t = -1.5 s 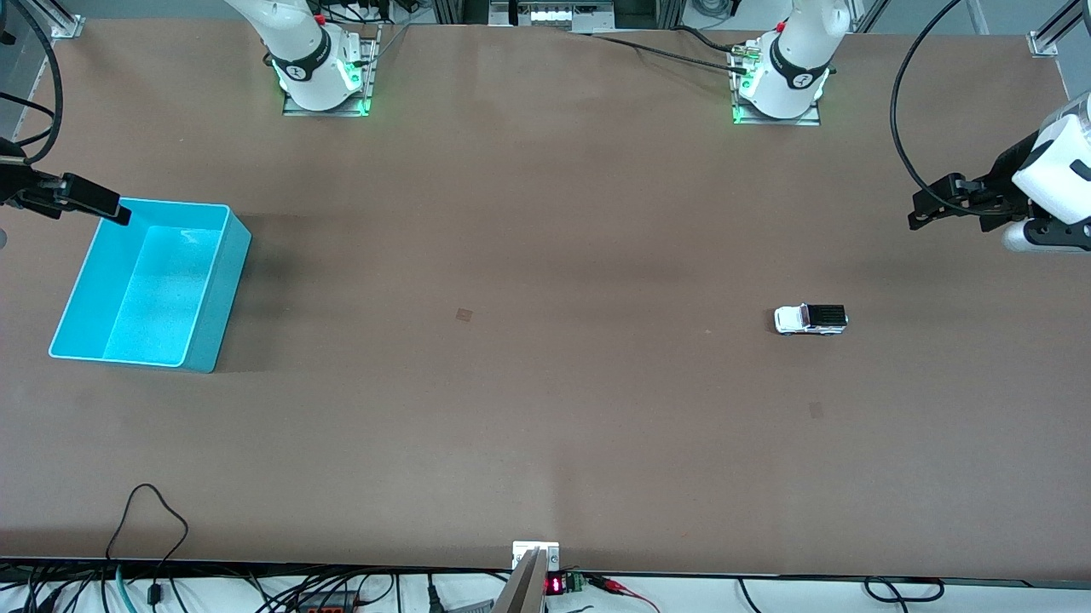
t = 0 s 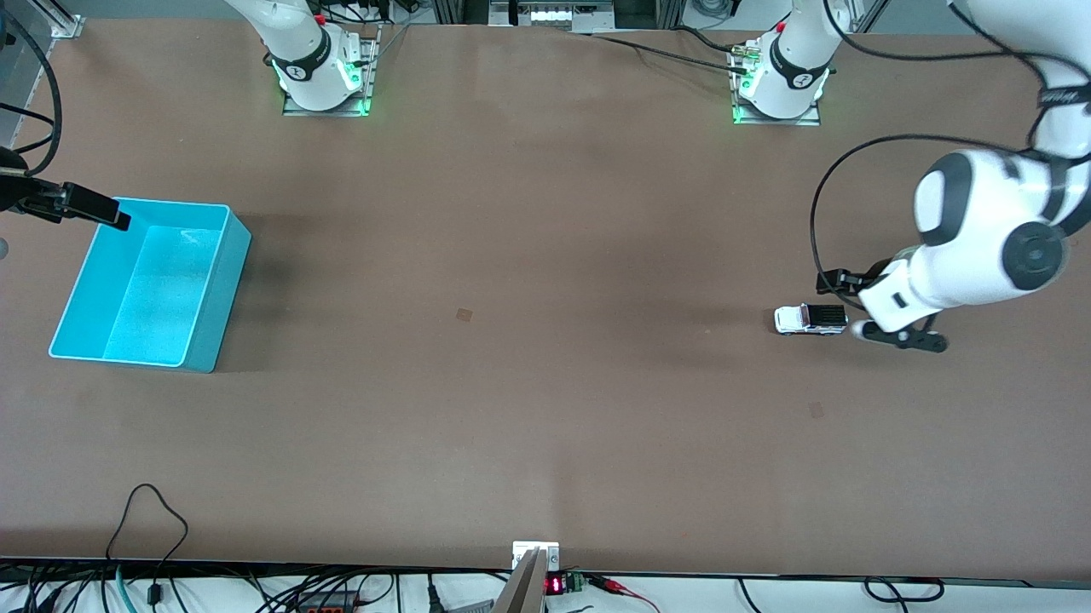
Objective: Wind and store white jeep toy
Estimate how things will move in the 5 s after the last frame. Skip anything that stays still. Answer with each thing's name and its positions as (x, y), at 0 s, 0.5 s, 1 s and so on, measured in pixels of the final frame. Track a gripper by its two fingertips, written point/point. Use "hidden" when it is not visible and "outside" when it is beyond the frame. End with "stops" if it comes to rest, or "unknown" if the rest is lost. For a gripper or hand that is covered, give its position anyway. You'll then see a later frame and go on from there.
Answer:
robot's left gripper: (823, 288)/(871, 298) (834, 294)/(869, 330) (836, 294)/(851, 339) (820, 290)/(825, 335) (820, 293)/(823, 336) (819, 289)/(821, 332) (821, 290)/(824, 332) (820, 297)/(821, 327) (820, 301)/(820, 324) (818, 296)/(818, 319) (817, 290)/(817, 313)

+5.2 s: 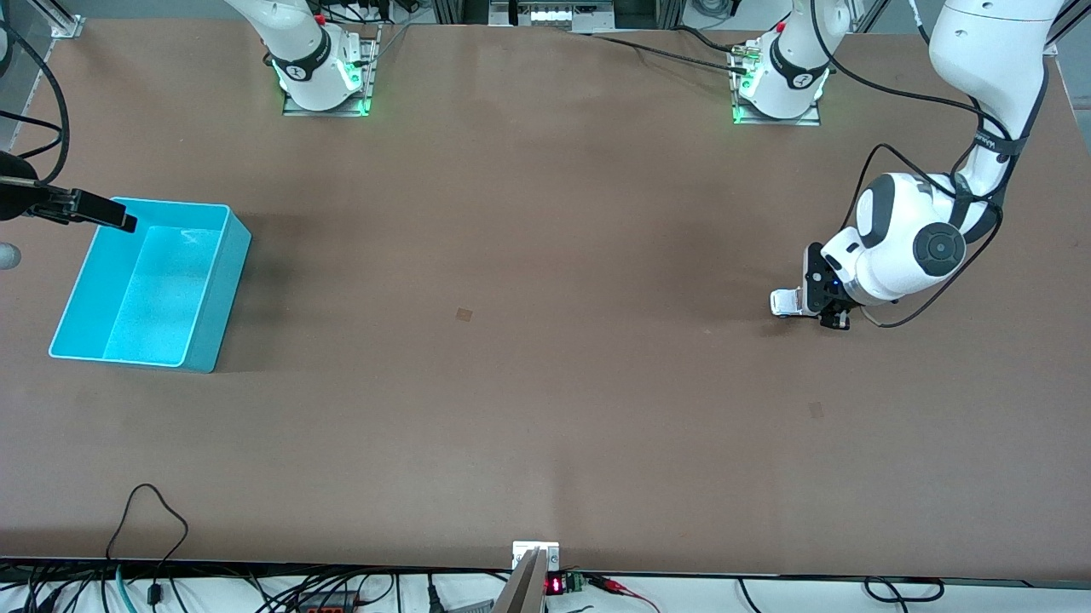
white jeep toy: (806, 301) (810, 301) (813, 301) (829, 303) (858, 302) (887, 301) (908, 298) (906, 298) (872, 298) (800, 302) (687, 307)
robot's left gripper: (817, 290)/(817, 313) (817, 290)/(817, 313) (822, 290)/(823, 313) (839, 289)/(842, 312) (868, 287)/(871, 310) (897, 286)/(900, 309) (921, 285)/(923, 307) (913, 282)/(916, 313) (927, 261)/(924, 308) (894, 262)/(891, 310) (840, 270)/(845, 320)

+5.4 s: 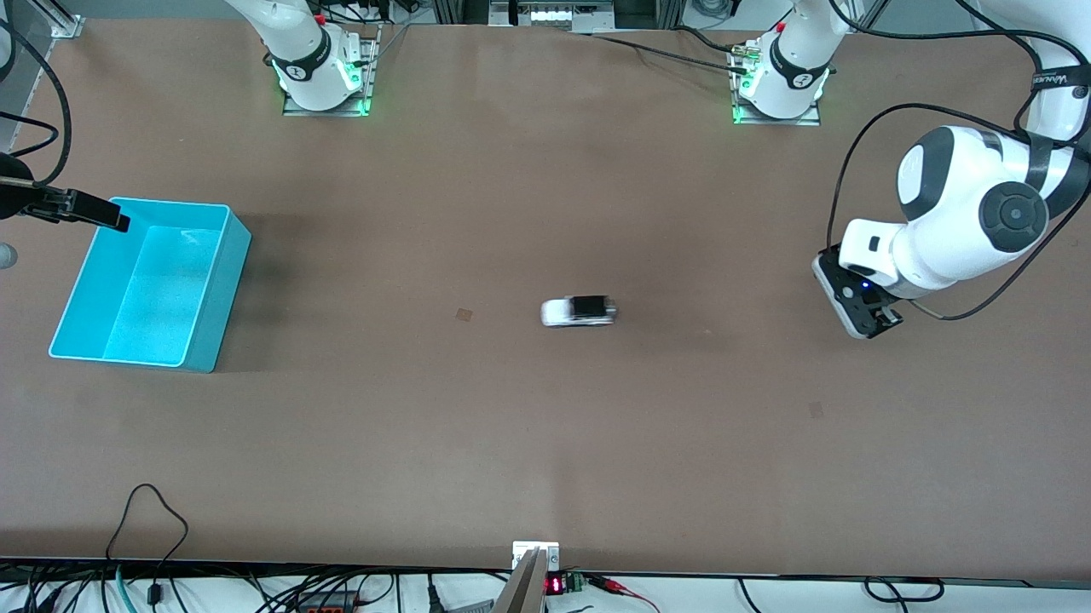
white jeep toy: (578, 312) (449, 315) (325, 320) (256, 324) stops
robot's left gripper: (821, 276)/(848, 321) (821, 292)/(864, 327) (842, 301)/(894, 325) (863, 304)/(918, 320) (887, 299)/(944, 303) (912, 259)/(971, 261) (922, 238)/(984, 239) (922, 231)/(985, 232) (918, 225)/(980, 226) stops
robot's right gripper: (62, 216)/(124, 225) (62, 217)/(124, 225) (65, 220)/(126, 229) (68, 225)/(129, 233) (81, 229)/(142, 236) (138, 246)/(197, 248) (143, 248)/(200, 233) (162, 278)/(207, 243) (205, 304)/(234, 260) (228, 317)/(245, 273) (248, 332)/(260, 290)

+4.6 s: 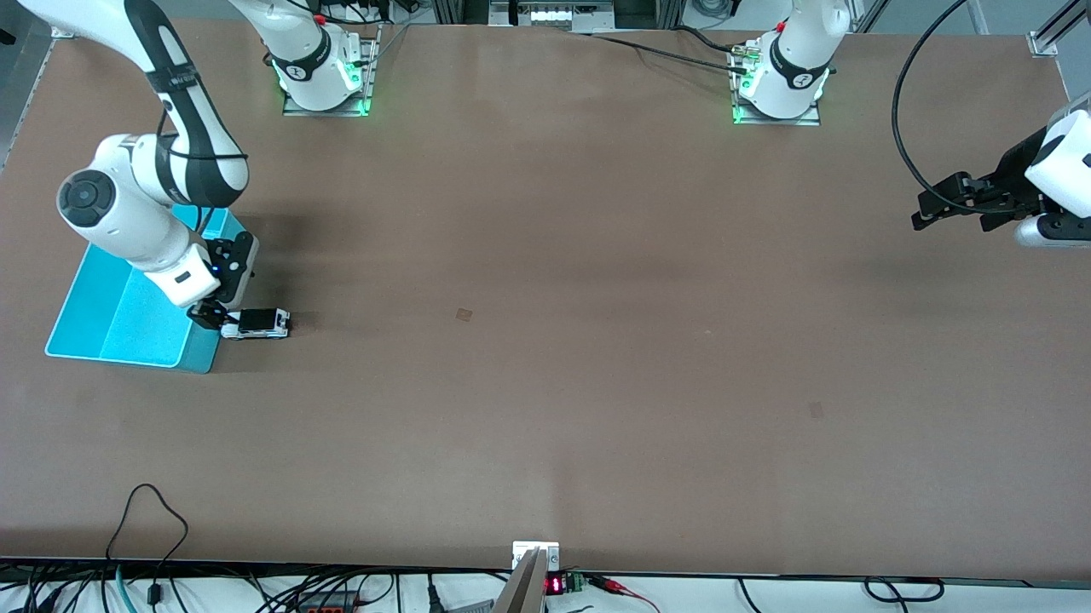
white jeep toy: (256, 324) (256, 324) (256, 324) (239, 320) (222, 316) (204, 312) (168, 286) (159, 270) (175, 270) (180, 269) (184, 267)
robot's right gripper: (233, 322)/(248, 279) (251, 334)/(263, 292) (257, 339)/(269, 299) (263, 334)/(270, 312) (247, 338)/(261, 317) (199, 326)/(223, 308) (122, 302)/(151, 293) (146, 284)/(172, 285) (157, 284)/(181, 286) (170, 281)/(193, 283) (167, 279)/(190, 282)

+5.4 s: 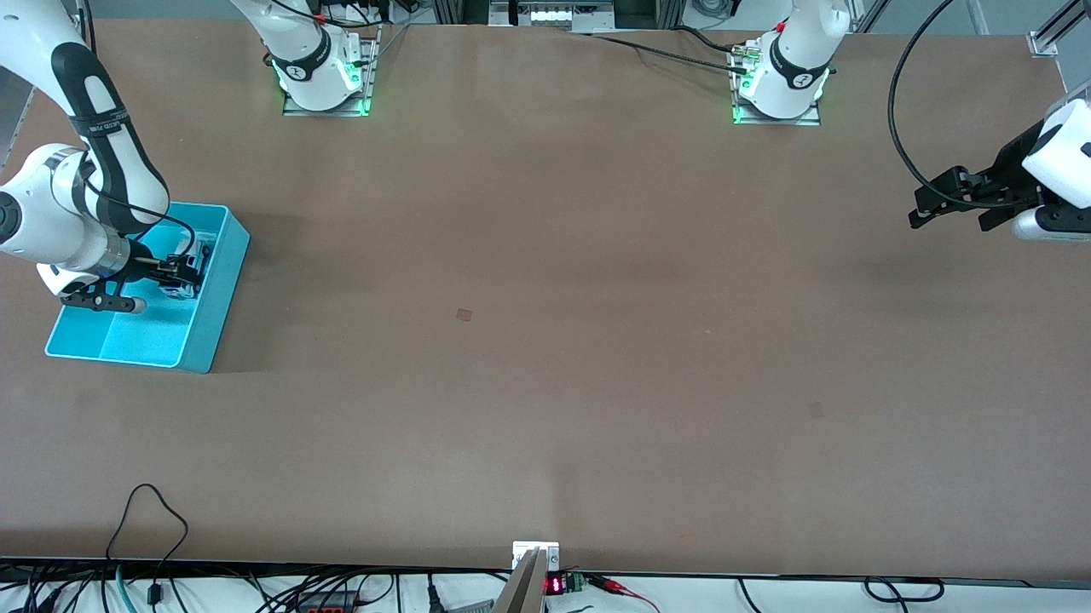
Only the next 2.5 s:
robot's left gripper: (915, 222)/(978, 224) (920, 222)/(983, 223) (952, 204)/(1017, 203) (944, 229)/(1007, 227) (920, 229)/(985, 231) (921, 220)/(985, 220)
robot's right gripper: (161, 277)/(194, 281) (128, 275)/(173, 280) (64, 257)/(118, 262) (25, 237)/(88, 239) (49, 228)/(115, 224) (45, 220)/(111, 219)

